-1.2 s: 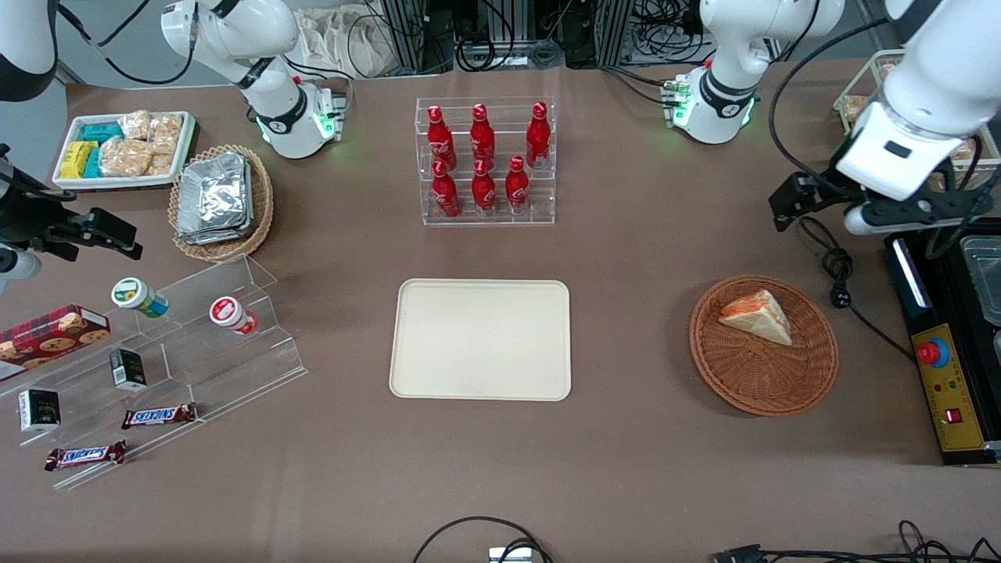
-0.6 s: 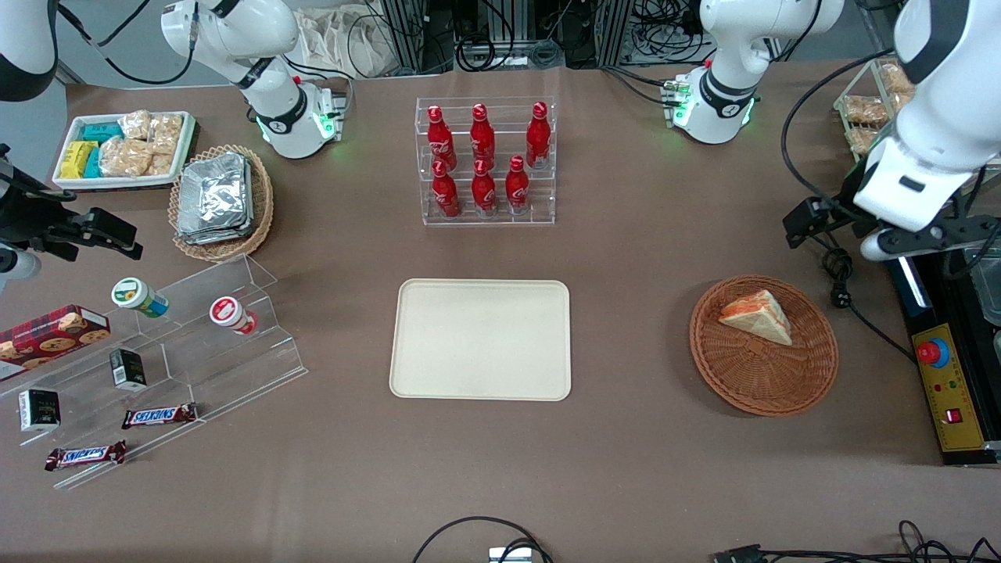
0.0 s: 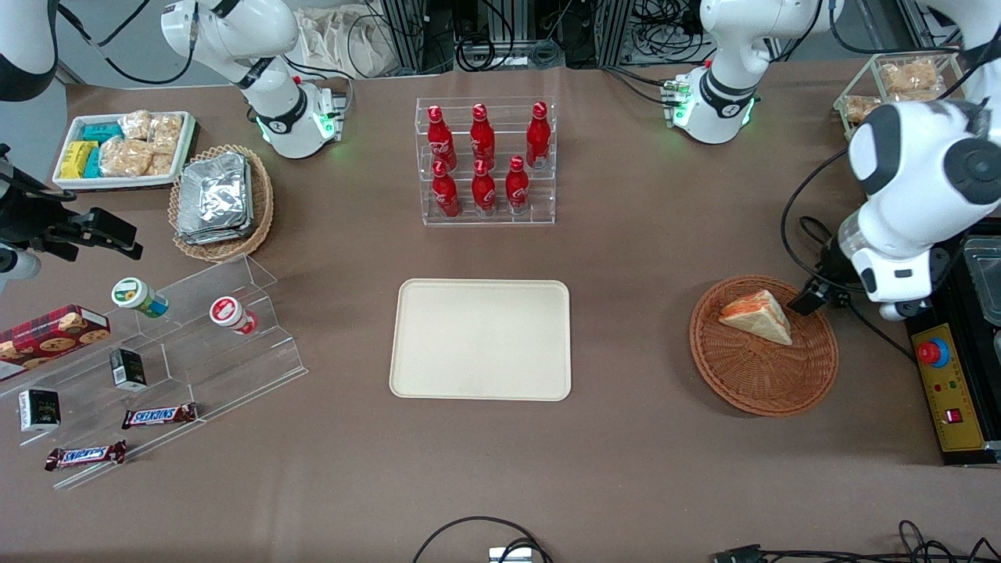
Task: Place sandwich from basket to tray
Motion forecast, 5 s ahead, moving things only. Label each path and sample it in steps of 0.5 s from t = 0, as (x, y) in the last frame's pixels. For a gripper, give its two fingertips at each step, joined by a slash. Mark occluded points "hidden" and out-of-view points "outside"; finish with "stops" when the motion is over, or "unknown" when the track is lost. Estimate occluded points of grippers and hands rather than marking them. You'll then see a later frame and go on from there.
triangular sandwich: (757, 316) (757, 316) (757, 316) (758, 316) (772, 320) (734, 320) (605, 326) (549, 354) (544, 355) (538, 356) (535, 357)
gripper: (793, 306)/(818, 269) (766, 314)/(782, 277) (758, 323)/(771, 288) (756, 314)/(762, 301) (794, 313)/(800, 308) (741, 291)/(751, 289) (599, 287)/(608, 287) (547, 330)/(555, 330) (537, 339)/(548, 340) (523, 341)/(564, 343) (608, 360)/(660, 350)

